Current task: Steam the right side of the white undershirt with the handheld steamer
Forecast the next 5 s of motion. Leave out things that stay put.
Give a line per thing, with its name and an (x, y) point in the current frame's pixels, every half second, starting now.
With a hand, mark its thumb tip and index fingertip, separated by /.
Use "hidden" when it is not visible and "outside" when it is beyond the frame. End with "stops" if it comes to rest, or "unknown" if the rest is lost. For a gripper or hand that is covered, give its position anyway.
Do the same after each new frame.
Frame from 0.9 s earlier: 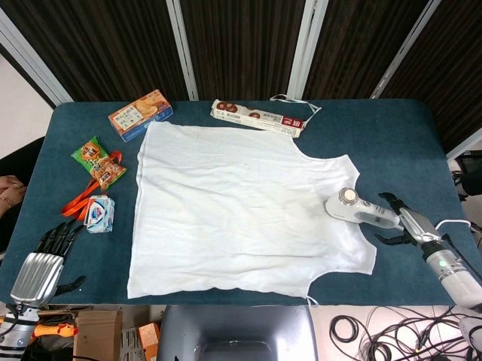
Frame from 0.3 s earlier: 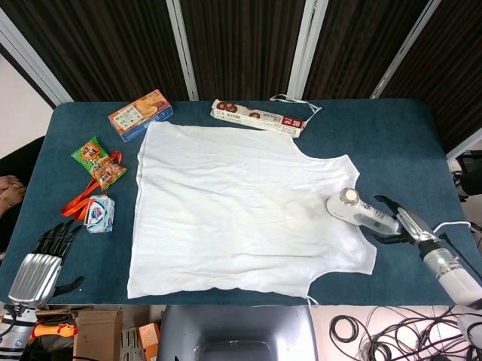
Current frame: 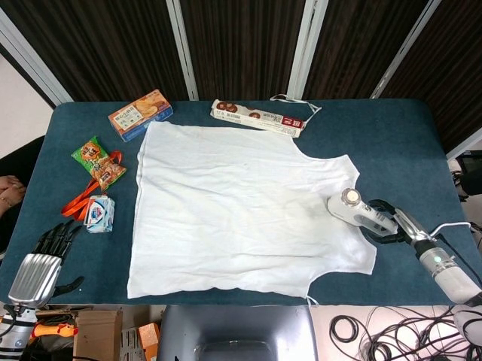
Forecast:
white handheld steamer: (361, 213) (361, 215) (364, 223) (366, 230) (362, 224) (348, 203) (308, 195) (280, 206) (276, 224) (279, 233) (304, 195)
right robot hand: (366, 232)/(368, 202) (362, 231)/(368, 208) (368, 235)/(370, 216) (370, 237)/(377, 221) (366, 232)/(373, 216) (353, 212)/(359, 197) (313, 202)/(319, 187) (287, 211)/(291, 196) (285, 228)/(286, 212) (290, 238)/(289, 222) (312, 202)/(315, 187)

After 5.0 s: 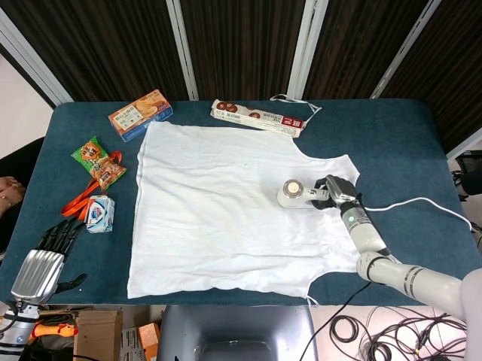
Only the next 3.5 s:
white handheld steamer: (304, 195) (304, 206) (298, 234) (317, 220) (341, 199) (369, 210) (374, 215) (368, 217)
left robot hand: (87, 275)/(85, 223) (90, 274)/(89, 223) (91, 274)/(91, 223) (92, 273)/(92, 223) (93, 273)/(94, 223) (94, 275)/(96, 224) (94, 276)/(96, 225) (95, 279)/(99, 228)
right robot hand: (312, 202)/(315, 187) (313, 211)/(314, 196) (309, 237)/(308, 222) (328, 225)/(328, 209) (351, 206)/(354, 190) (379, 218)/(383, 202) (383, 224)/(387, 208) (378, 225)/(381, 198)
human hand: (17, 185)/(26, 189) (17, 185)/(26, 189) (17, 185)/(26, 189) (17, 185)/(26, 189) (17, 185)/(26, 189) (19, 186)/(26, 190) (18, 189)/(25, 194) (15, 200)/(20, 205)

